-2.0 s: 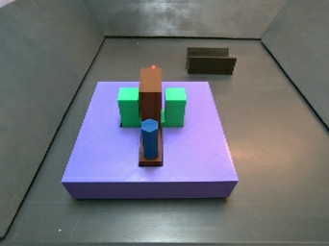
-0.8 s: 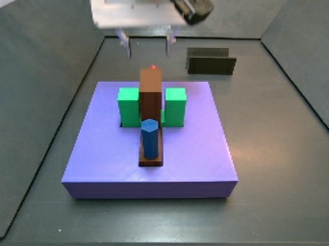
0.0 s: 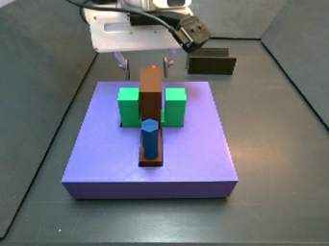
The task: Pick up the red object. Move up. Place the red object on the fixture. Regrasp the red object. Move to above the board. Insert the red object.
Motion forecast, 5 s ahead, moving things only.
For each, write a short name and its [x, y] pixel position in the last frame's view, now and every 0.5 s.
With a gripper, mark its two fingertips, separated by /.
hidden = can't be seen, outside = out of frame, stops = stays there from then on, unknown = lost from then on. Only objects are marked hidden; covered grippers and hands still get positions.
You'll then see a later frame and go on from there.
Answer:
gripper: [165, 75]/[130, 78] [167, 81]/[132, 83] [170, 85]/[136, 87] [170, 87]/[136, 89] [169, 88]/[136, 90] [169, 88]/[135, 90] [168, 89]/[134, 90] [158, 90]/[143, 91] [159, 91]/[144, 91] [159, 91]/[144, 91] [162, 90]/[147, 90]

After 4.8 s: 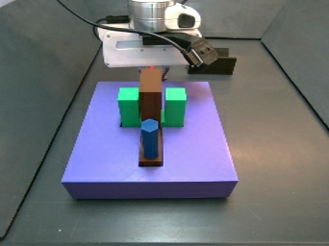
red peg: [153, 75] [153, 60] [165, 49] [178, 38] [190, 28] [202, 25] [204, 26] [205, 30] [206, 36] [209, 42] [211, 49]
gripper: [161, 90]/[146, 91] [162, 76]/[146, 76] [163, 69]/[147, 70] [183, 48]/[167, 50] [202, 29]/[186, 31] [212, 25]/[197, 26] [215, 28]/[199, 28] [213, 29]/[197, 29] [215, 40]/[200, 39] [219, 46]/[204, 45] [220, 52]/[205, 51]

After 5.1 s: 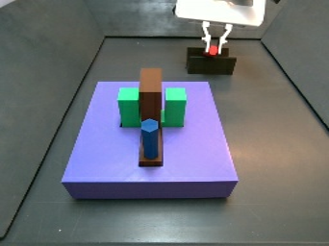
gripper: [220, 54]/[205, 52] [223, 55]/[208, 54] [230, 55]/[202, 54] [240, 44]/[205, 43] [245, 19]/[208, 17] [245, 19]/[208, 13] [252, 19]/[214, 16] [254, 17]/[216, 15] [255, 18]/[216, 16] [247, 32]/[210, 33] [239, 37]/[204, 39]

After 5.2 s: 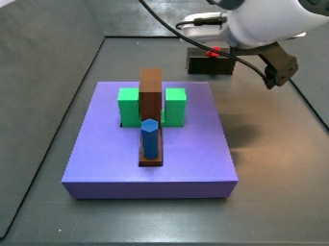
red peg: [214, 52] [213, 53] [214, 52] [214, 52] [213, 53] [213, 53] [214, 53] [214, 53] [214, 53] [219, 29] hidden
gripper: [238, 37]/[203, 39] [233, 47]/[200, 45] [235, 51]/[203, 50] [235, 51]/[203, 51] [232, 51]/[200, 51] [231, 51]/[199, 52] [222, 52]/[208, 52] [222, 51]/[208, 52] [223, 51]/[208, 52] [224, 39]/[209, 39] outside

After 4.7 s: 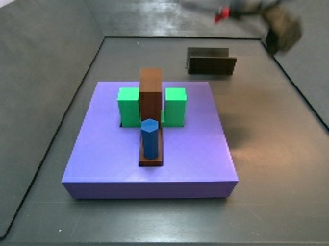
red peg: [223, 14] hidden hidden hidden hidden hidden [160, 4] [159, 22] [159, 40] [156, 51] [153, 57]
gripper: [230, 17]/[213, 17] outside outside outside outside outside outside outside [171, 33]/[148, 34] [168, 51]/[146, 51] [164, 58]/[143, 58]

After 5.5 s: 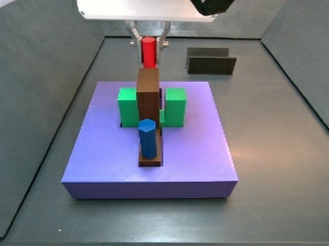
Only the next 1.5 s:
red peg: [149, 64] [150, 69] [151, 74] [152, 77]
gripper: [160, 61]/[139, 61] [161, 66]/[141, 65] [161, 74]/[141, 74] [164, 79]/[145, 78]

